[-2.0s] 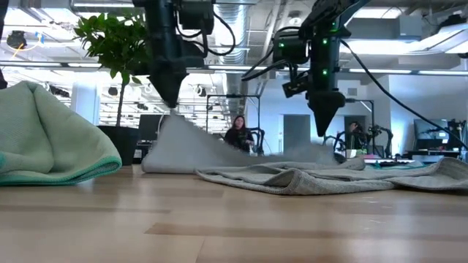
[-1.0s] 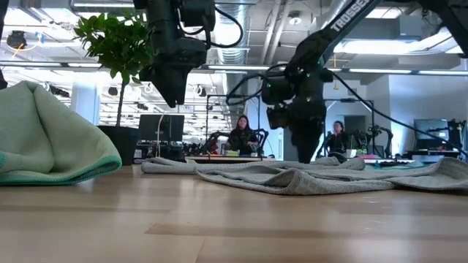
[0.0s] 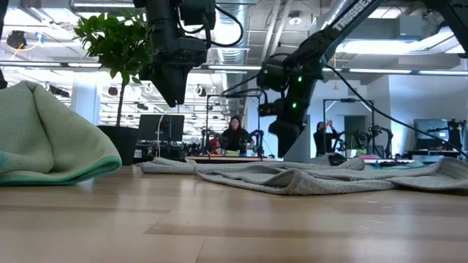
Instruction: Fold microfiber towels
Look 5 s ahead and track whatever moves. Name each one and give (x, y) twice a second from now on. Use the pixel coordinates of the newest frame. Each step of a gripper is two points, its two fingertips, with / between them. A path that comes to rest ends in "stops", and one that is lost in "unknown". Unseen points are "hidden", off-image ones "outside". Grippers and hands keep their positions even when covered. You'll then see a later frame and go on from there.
gray microfiber towel: (243, 167) (243, 167) (243, 167) (243, 167) (243, 167) (243, 167) (243, 167) (243, 167) (243, 164) (245, 158) (268, 156)
robot's left gripper: (173, 107)/(180, 105) (190, 134)/(192, 130) (175, 165)/(177, 165) (174, 162)/(178, 164) (175, 151)/(181, 155) (187, 127)/(190, 125) (169, 149)/(164, 150) (158, 166)/(153, 172) (151, 172)/(150, 173) (199, 127)/(199, 127) (271, 127)/(271, 127)
robot's right gripper: (279, 157)/(282, 153) (281, 95)/(283, 96) (283, 52)/(285, 56) (282, 50)/(283, 55) (282, 50)/(283, 56) (290, 58)/(290, 62) (290, 58)/(290, 62) (290, 58)/(290, 62) (291, 58)/(291, 62) (311, 43)/(310, 48) (326, 38)/(324, 43)

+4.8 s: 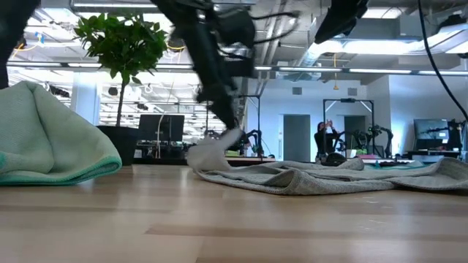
gray microfiber towel: (256, 159) (285, 153) (296, 152) (297, 154) (300, 162) stops
robot's left gripper: (237, 131)/(237, 131) (303, 128)/(303, 128) (321, 123)/(321, 123) (321, 122)/(322, 123) (328, 116)/(332, 118) (300, 64)/(304, 62) (258, 6)/(262, 2) (242, 9)/(245, 6) stops
robot's right gripper: (317, 39)/(316, 44) (336, 32)/(334, 38) (340, 31)/(338, 36) (340, 31)/(338, 36) (345, 34)/(343, 39) (369, 47)/(363, 51) (344, 99)/(336, 100) (337, 152)/(330, 150) (335, 146)/(326, 144) (348, 178)/(332, 171) (338, 164)/(326, 157)

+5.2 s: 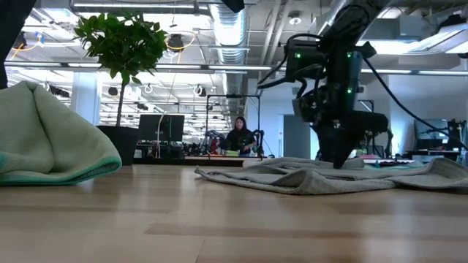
gray microfiber towel: (302, 164) (302, 164) (302, 164) (302, 164) (301, 164) (305, 160) (317, 148) (384, 128) (447, 140) (464, 130) hidden
robot's left gripper: (237, 12)/(241, 9) (236, 13)/(239, 10) (236, 13)/(239, 10) (235, 13)/(239, 10) (235, 13)/(239, 10) (235, 13)/(239, 10) (234, 13)/(238, 10) (234, 13)/(238, 11) (237, 9)/(239, 6) (238, 9)/(240, 5) outside
robot's right gripper: (337, 168)/(324, 162) (338, 176)/(325, 170) (341, 174)/(328, 167) (334, 172)/(323, 166) (327, 175)/(318, 172) (323, 163)/(320, 162) (328, 139)/(328, 139) (400, 94)/(399, 94) outside outside outside

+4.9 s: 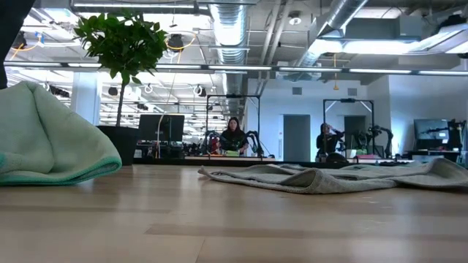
gray microfiber towel with tag: (338, 177) (338, 177) (338, 177) (338, 177) (338, 177) (338, 177) (338, 177) (338, 177) (338, 177) (336, 176) (310, 166)
robot's left gripper: outside outside outside outside outside (203, 10)/outside (224, 112)/(222, 110) (212, 162)/(210, 164) (210, 177)/(207, 180) (204, 183)/(204, 183) (214, 109)/(214, 109)
robot's right gripper: outside outside outside outside outside outside outside outside outside outside (387, 15)/(374, 29)

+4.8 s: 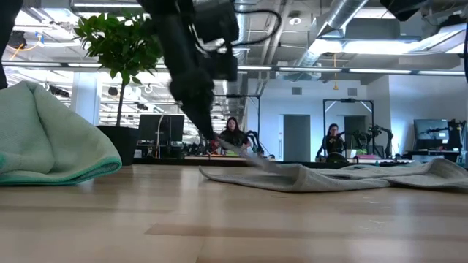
gray microfiber towel with tag: (332, 174) (278, 154) (214, 123) (196, 117) (195, 117) (195, 117) (193, 116) (195, 114) (198, 111) (197, 102) (199, 95)
robot's left gripper: (211, 142)/(211, 142) (220, 61)/(220, 61) outside outside outside outside outside outside outside outside outside
robot's right gripper: outside/(390, 12) (346, 27)/(337, 36) (306, 50)/(302, 54) (237, 39)/(241, 46) (225, 36)/(234, 42) (221, 61)/(231, 63) (232, 71)/(241, 71) (244, 90)/(252, 91) (250, 95)/(258, 96) (254, 97)/(262, 97) (253, 111)/(255, 108)

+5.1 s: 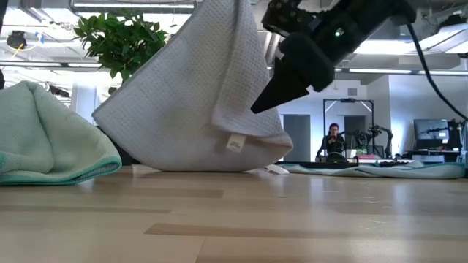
gray microfiber towel with tag: (200, 94) (205, 88) (212, 83) (214, 81) (215, 79) (234, 80) (255, 84) (247, 94) (243, 102) (245, 105) (246, 107)
robot's right gripper: (252, 112)/(255, 110) (249, 112)/(256, 109) (245, 100)/(254, 99) (245, 99)/(254, 98) (244, 97)/(251, 96) (246, 101)/(254, 100) (251, 91)/(258, 88) (244, 55)/(251, 54) (254, 21)/(262, 23) (250, 10)/(258, 13) (253, 29)/(261, 31)

